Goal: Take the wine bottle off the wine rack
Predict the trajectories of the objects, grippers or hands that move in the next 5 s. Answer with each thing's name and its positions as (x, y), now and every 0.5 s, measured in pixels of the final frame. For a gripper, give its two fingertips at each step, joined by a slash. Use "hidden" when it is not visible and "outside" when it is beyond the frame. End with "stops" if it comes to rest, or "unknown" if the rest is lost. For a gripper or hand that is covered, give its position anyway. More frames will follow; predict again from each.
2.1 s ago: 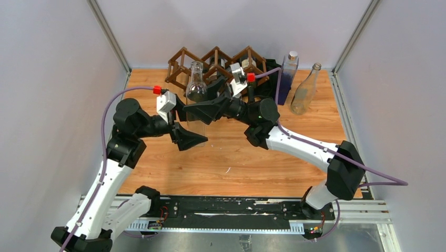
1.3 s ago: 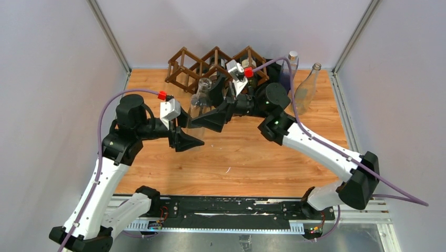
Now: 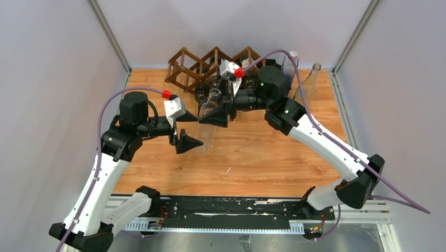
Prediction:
clear empty glass bottle: (209, 120) (248, 107) (263, 102) (268, 98) stops
robot's left gripper: (198, 120)/(204, 142) (188, 110)/(201, 126) (180, 110)/(196, 124) (180, 111)/(195, 125) (180, 111)/(195, 125) (181, 111)/(196, 125) (180, 106)/(196, 119) (165, 90)/(185, 101) (159, 88)/(179, 97) (163, 95)/(182, 104) (163, 98)/(182, 107)
robot's right gripper: (199, 119)/(200, 105) (241, 95)/(251, 88) (265, 86)/(278, 84) (263, 82)/(275, 80) (262, 84)/(274, 83) (260, 83)/(278, 81) (268, 66)/(289, 65) (232, 68)/(251, 64) (215, 89)/(233, 87) (213, 96)/(228, 96) (209, 96)/(221, 97)

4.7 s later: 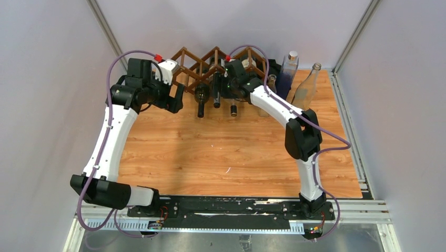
wine bottle with grey neck: (217, 79) (216, 77) (215, 80) (211, 86) (211, 97) (213, 108) (214, 122) (208, 137) (201, 146) (198, 144) (197, 127)
robot's left gripper: (163, 97)/(183, 105) (164, 98)/(183, 107) (164, 100)/(183, 109) (164, 101)/(183, 110) (166, 102)/(184, 112) (169, 103)/(186, 115) (177, 112)/(186, 133) (190, 119)/(189, 143) (191, 128)/(188, 151) (191, 128)/(190, 146) (187, 112)/(194, 130)
robot's right gripper: (211, 95)/(225, 96) (211, 95)/(220, 96) (213, 97)/(218, 98) (207, 103)/(212, 104) (208, 118)/(214, 119) (217, 136)/(223, 136) (224, 145)/(229, 144) (225, 160)/(230, 157) (213, 165)/(218, 161) (212, 164)/(219, 158) (217, 136)/(231, 123)

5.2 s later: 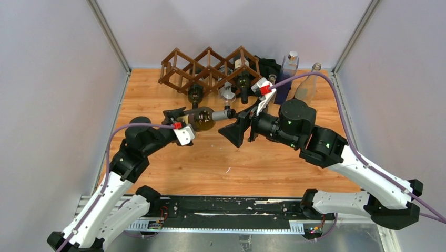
wine bottle with grey neck: (197, 120) (196, 101) (200, 106) (202, 115) (249, 127) (285, 118) (290, 107) (288, 100) stops
robot's left gripper: (186, 109)/(195, 127) (189, 103)/(202, 120) (200, 116)/(208, 134) (200, 124)/(207, 142) (191, 124)/(203, 143) (186, 123)/(199, 140) (183, 125)/(197, 142) (183, 126)/(196, 143) (183, 125)/(196, 142) (183, 121)/(196, 138) (182, 120)/(196, 137)
robot's right gripper: (219, 129)/(234, 116) (224, 121)/(240, 107) (201, 112)/(216, 96) (199, 100)/(203, 95) (243, 109)/(249, 106) (290, 98)/(297, 99) (294, 88)/(301, 90) (292, 81)/(298, 82) (288, 77)/(303, 82) (291, 55)/(313, 62) (250, 78)/(267, 80)

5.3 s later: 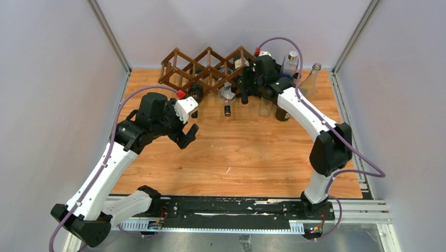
dark wine bottle with white label: (242, 76) (242, 76) (242, 76) (242, 84) (242, 94) (245, 102) (239, 115) (219, 128) (197, 136) (194, 144) (195, 139)
robot's left gripper: (182, 120)/(196, 137) (181, 120)/(195, 137) (181, 120)/(195, 137) (181, 120)/(195, 137) (181, 120)/(195, 138) (182, 120)/(195, 139) (185, 119)/(194, 142) (190, 125)/(191, 148) (192, 125)/(191, 145) (191, 125)/(189, 141) (190, 124)/(191, 141)
robot's right gripper: (242, 87)/(256, 87) (236, 92)/(249, 92) (237, 94)/(247, 93) (239, 95)/(246, 95) (238, 112)/(244, 112) (241, 127)/(248, 128) (246, 138)/(252, 138) (232, 154)/(237, 152) (213, 158)/(218, 155) (211, 167)/(215, 163) (207, 160)/(219, 146)

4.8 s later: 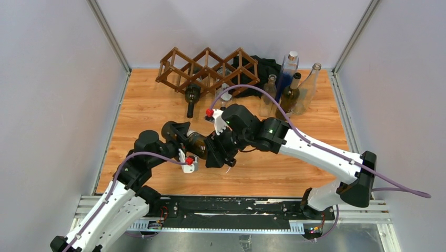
dark wine bottle with white label: (194, 143) (196, 130) (201, 117) (205, 122) (212, 123) (227, 114) (242, 106) (249, 100) stops
robot's left gripper: (190, 124)/(190, 139) (187, 116)/(196, 135) (199, 119)/(207, 138) (203, 129)/(209, 148) (196, 115)/(208, 135) (189, 115)/(204, 127) (180, 114)/(197, 125) (176, 116)/(193, 128) (175, 119)/(192, 131) (172, 117)/(190, 127) (172, 107)/(188, 111)
robot's right gripper: (206, 166)/(217, 155) (215, 138)/(229, 121) (207, 123)/(221, 105) (199, 104)/(206, 95) (212, 102)/(217, 97) (252, 92)/(258, 89) (247, 86)/(253, 84) (246, 80)/(252, 79) (245, 79)/(255, 77) (246, 70)/(264, 69) (239, 103)/(258, 100)

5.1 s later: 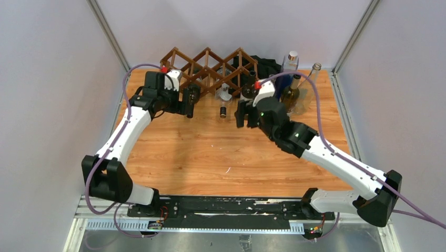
dark green wine bottle: (193, 92) (193, 92) (193, 92) (193, 92) (193, 95) (189, 101) (186, 108) (188, 117) (195, 138) (197, 154) (199, 155)
robot's left gripper: (174, 106)/(190, 109) (182, 105)/(197, 106) (186, 106)/(199, 107) (191, 107)/(199, 108) (190, 112)/(195, 112) (180, 118)/(185, 119) (168, 129)/(174, 132) (164, 123)/(168, 128) (165, 136)/(166, 143) (171, 142)/(169, 149) (173, 141)/(170, 148)
robot's right gripper: (236, 112)/(254, 109) (239, 140)/(257, 136) (246, 161)/(263, 157) (240, 150)/(257, 145) (240, 143)/(256, 138) (236, 142)/(252, 136) (230, 142)/(245, 135) (224, 143)/(238, 131) (206, 139)/(214, 119) (203, 157)/(205, 138) (201, 167)/(202, 148)

